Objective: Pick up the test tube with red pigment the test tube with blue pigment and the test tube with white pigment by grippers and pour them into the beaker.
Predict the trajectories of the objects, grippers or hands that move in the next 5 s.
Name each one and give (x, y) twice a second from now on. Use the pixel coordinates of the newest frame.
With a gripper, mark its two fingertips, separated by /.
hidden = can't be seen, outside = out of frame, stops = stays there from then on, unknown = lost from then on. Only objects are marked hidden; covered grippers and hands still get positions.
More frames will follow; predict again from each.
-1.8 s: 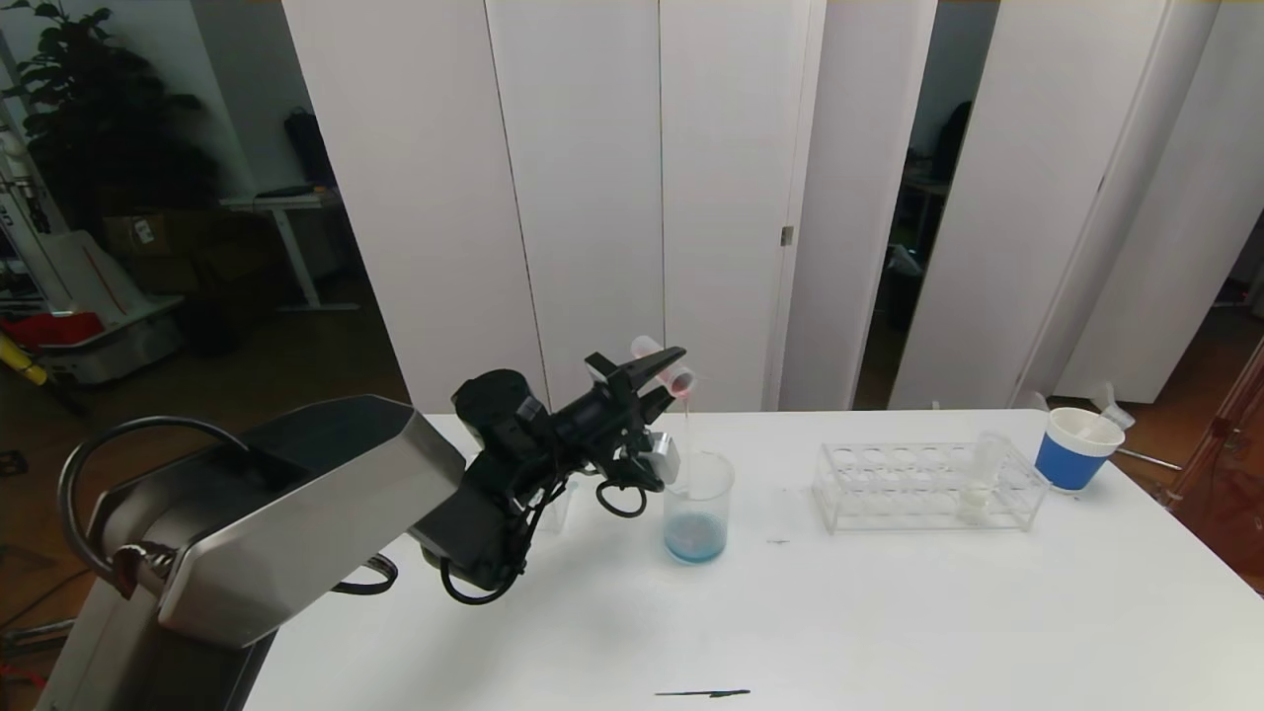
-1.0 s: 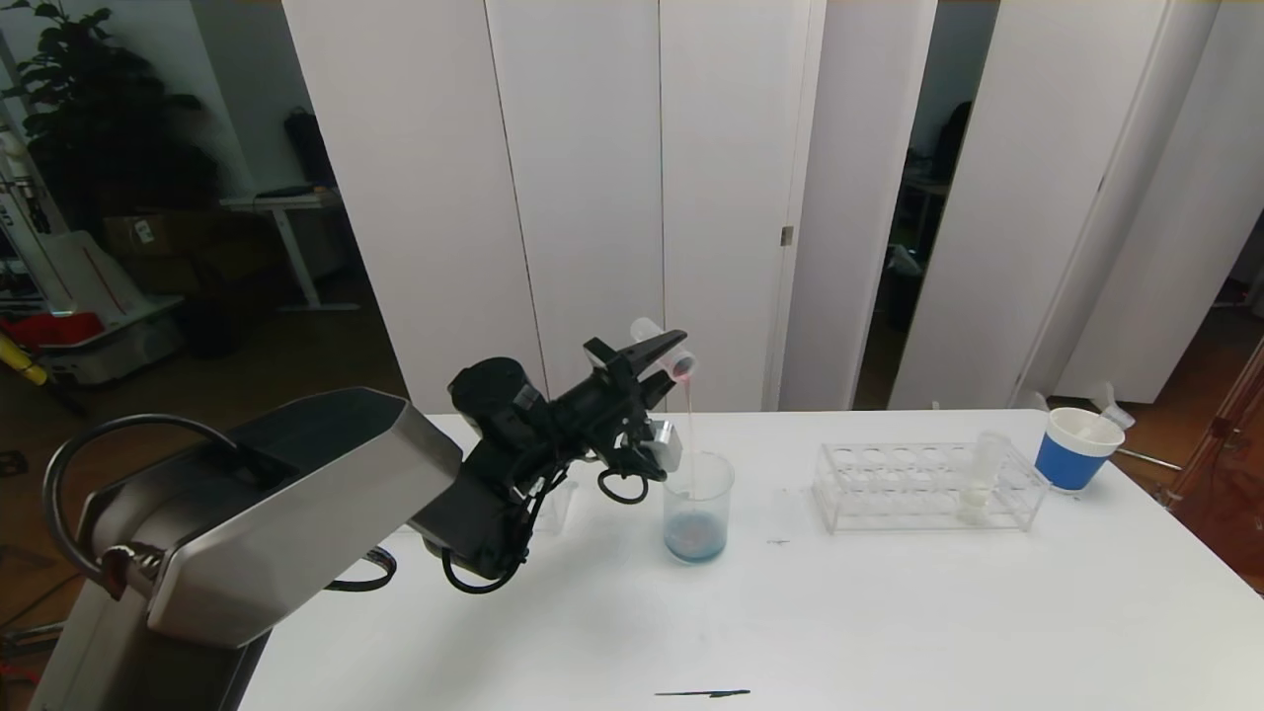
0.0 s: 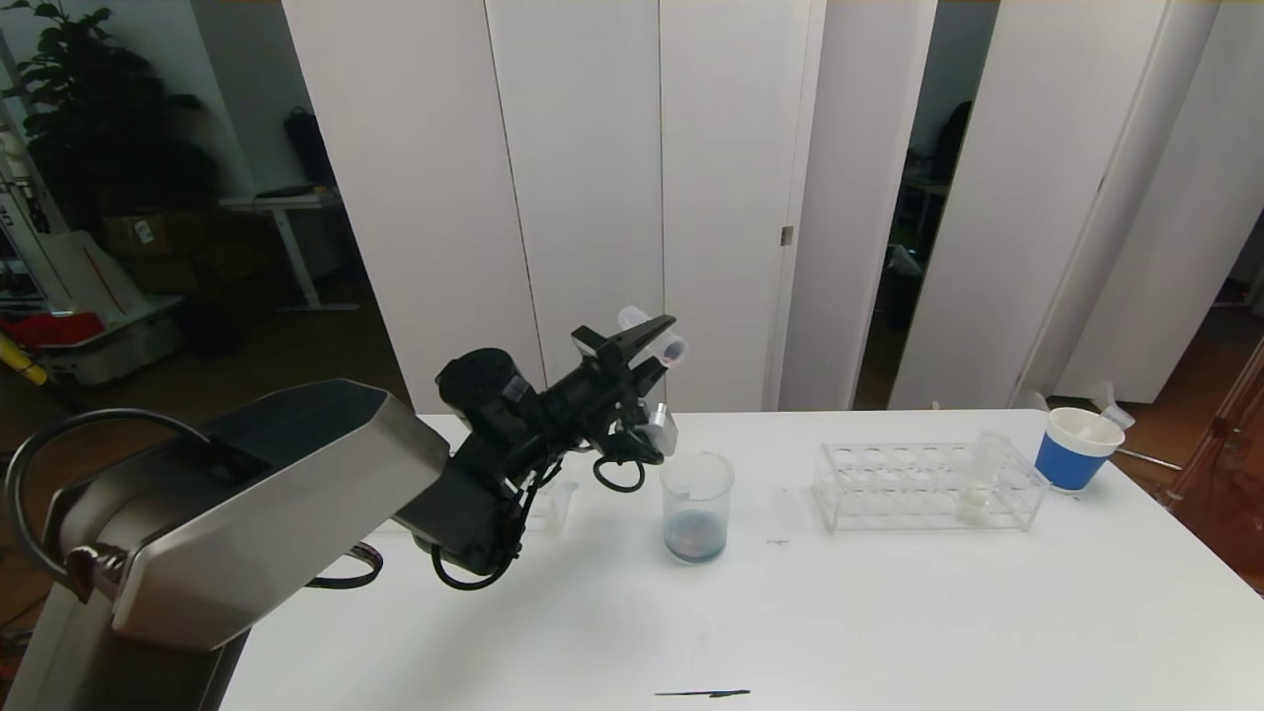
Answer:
test tube with red pigment: (654, 338) (622, 338) (574, 343) (503, 357) (409, 337) (309, 322) (265, 350) (263, 391) (268, 420) (276, 430) (284, 433)
left gripper: (675, 318)/(668, 363) (630, 320)/(651, 354) (571, 324)/(610, 345) (493, 328)/(529, 339) (392, 306)/(430, 310) (289, 296)/(330, 296) (245, 327)/(286, 324) (244, 369)/(283, 365) (248, 397)/(286, 393) (256, 407)/(296, 403) (251, 399)/(312, 395)

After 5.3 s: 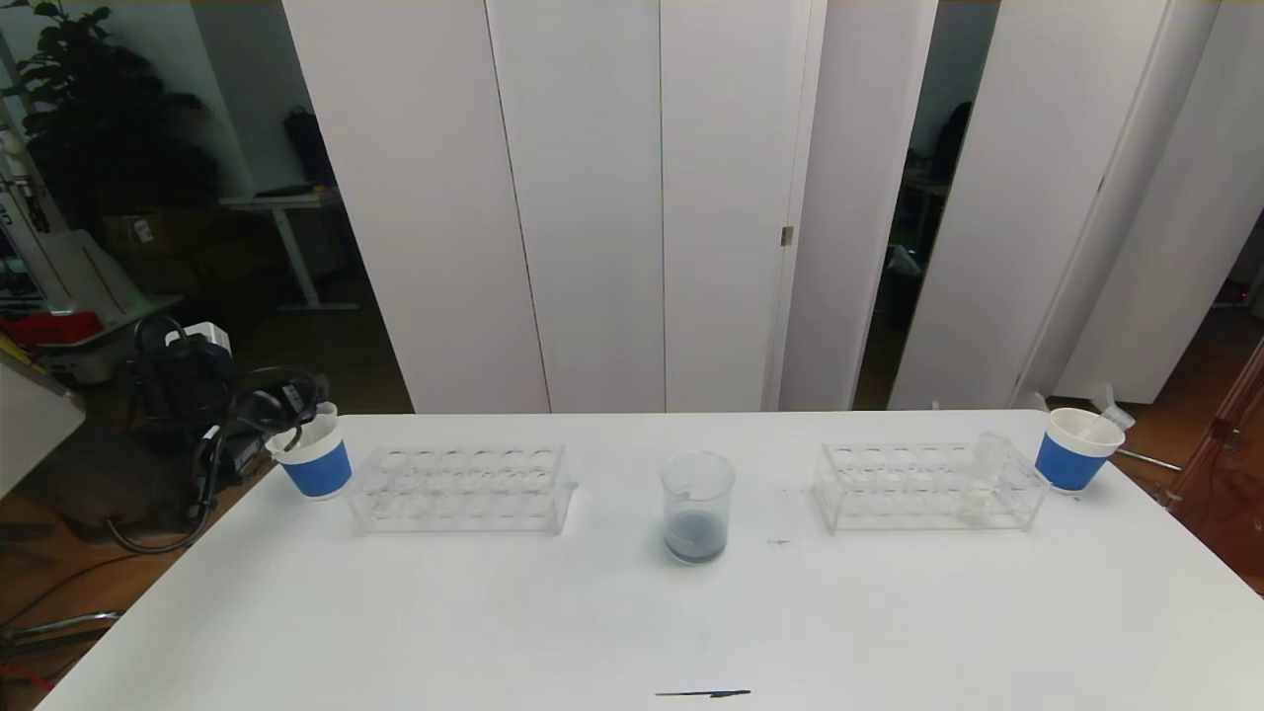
left gripper: (241, 387)/(324, 383) (205, 331)/(298, 327) (91, 364)/(187, 353) outside outside outside outside outside outside outside outside

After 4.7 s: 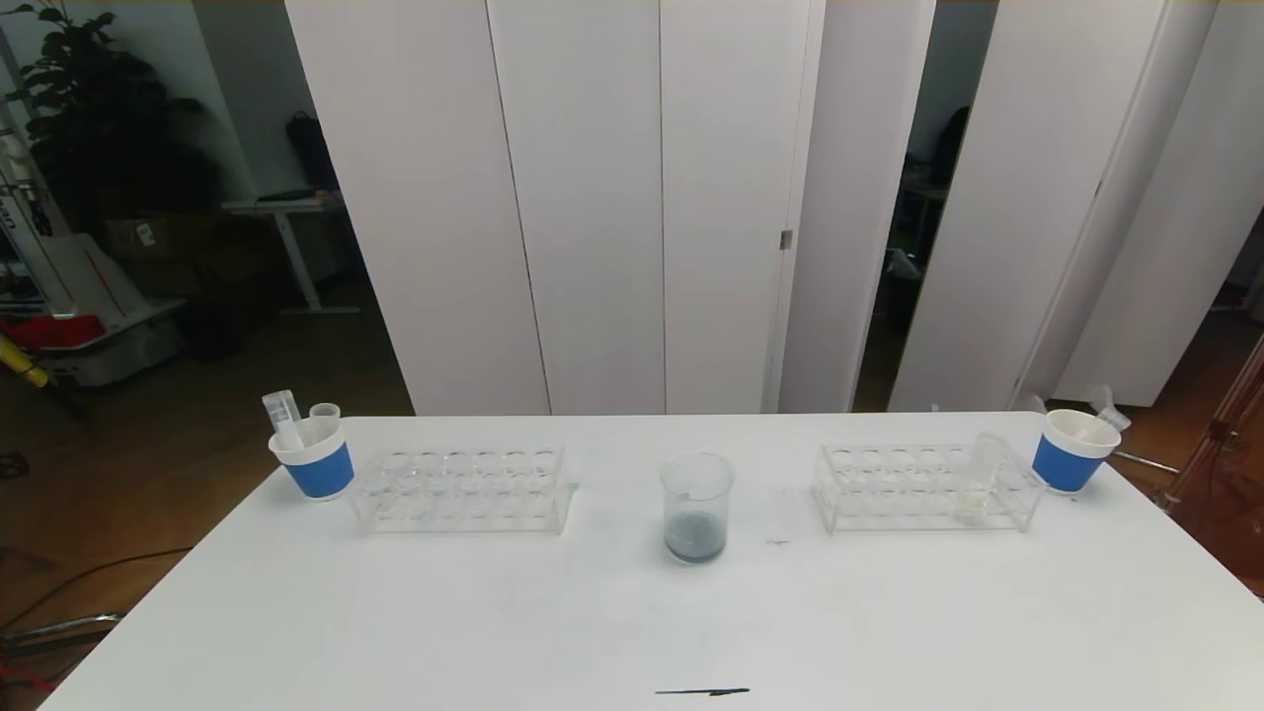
right gripper: outside outside outside (1070, 409)/(1193, 415) (1039, 422)/(1154, 428) (999, 439)/(1106, 444) (959, 456)/(1057, 460) (932, 451)/(1025, 452) (931, 448)/(1013, 449) (941, 447)/(1009, 450) (950, 445)/(1003, 449)

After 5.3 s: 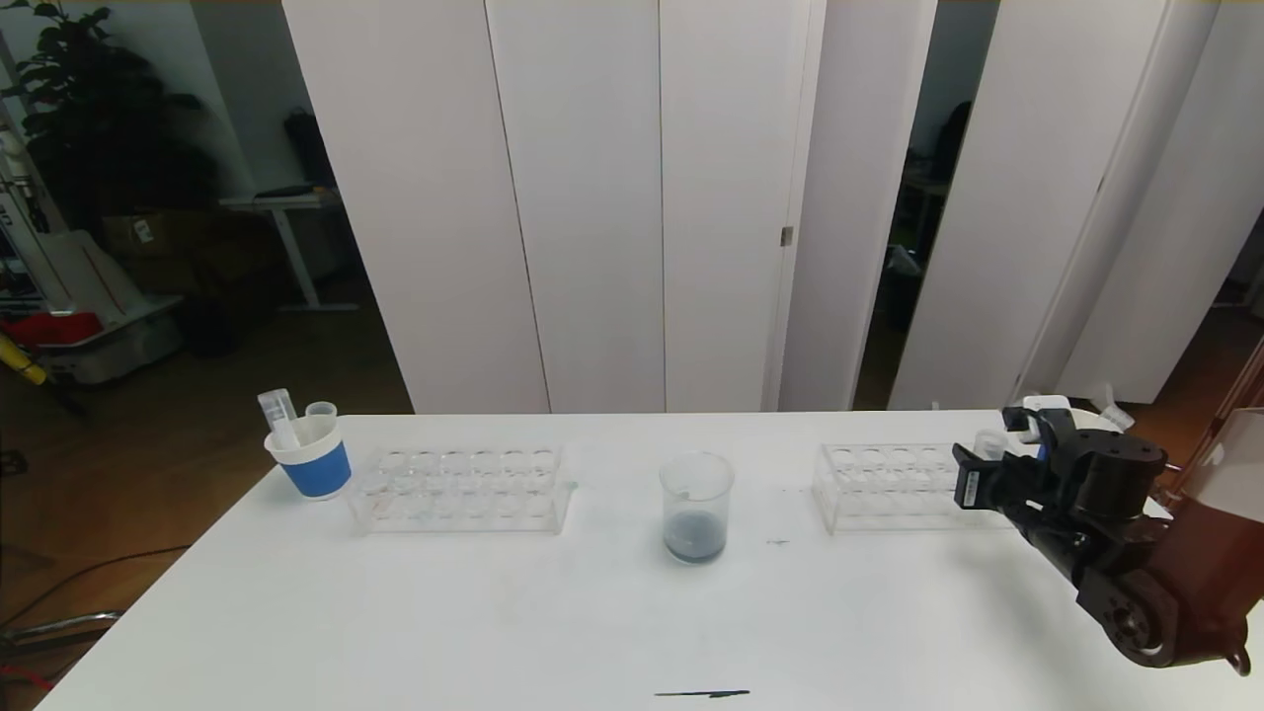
test tube with white pigment: (980, 476) (982, 471) (991, 448) (940, 381) (888, 314) (830, 274) (787, 302) (763, 334) (741, 353) (730, 366) (716, 367)
right gripper: (954, 444)/(999, 448) (956, 441)/(1002, 445) (964, 417)/(1013, 423) (908, 355)/(958, 354) (853, 294)/(902, 285) (792, 260)/(841, 245) (744, 291)/(782, 269) (714, 327)/(732, 299) (692, 353)/(703, 321) (686, 374)/(692, 340) (677, 379)/(683, 348)

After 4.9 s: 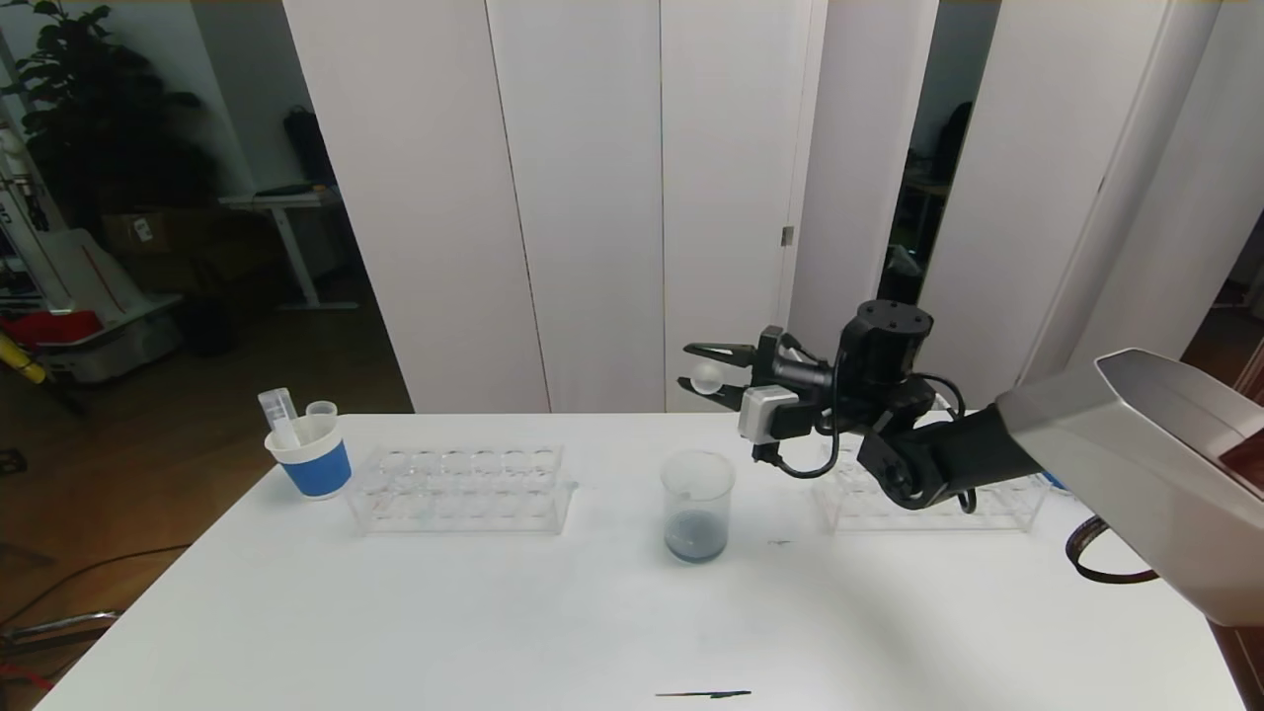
test tube with white pigment: (717, 367) (712, 366) (710, 363) (709, 361) (707, 357) (705, 352) (712, 303) (792, 238) (868, 295) (952, 332) (1040, 351)
right gripper: (677, 379)/(683, 348) (676, 378)/(680, 348) (675, 376)/(679, 347) (675, 375)/(679, 345) (673, 371)/(675, 344) (672, 366)/(674, 340) (677, 313)/(682, 284) (751, 219)/(785, 203) (841, 268)/(885, 266) (931, 302)/(975, 304) (1020, 317)/(1063, 320)

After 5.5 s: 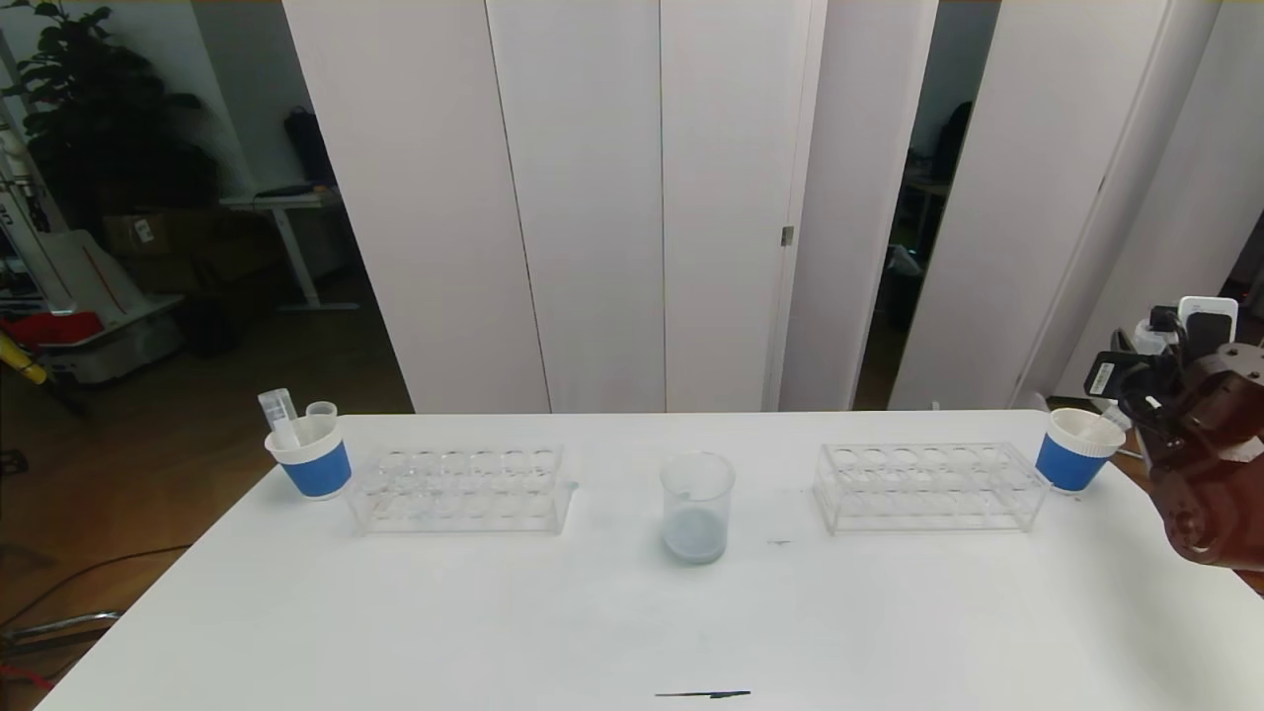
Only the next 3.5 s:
test tube with white pigment: (1134, 371) (1098, 405) (1081, 423) (1073, 427) stops
right gripper: (1116, 334)/(1157, 338) (1082, 371)/(1123, 375) (1066, 389)/(1109, 393) (1059, 386)/(1120, 390) (1068, 359)/(1153, 362) (1125, 288)/(1218, 290) (1248, 200)/(1262, 207) outside

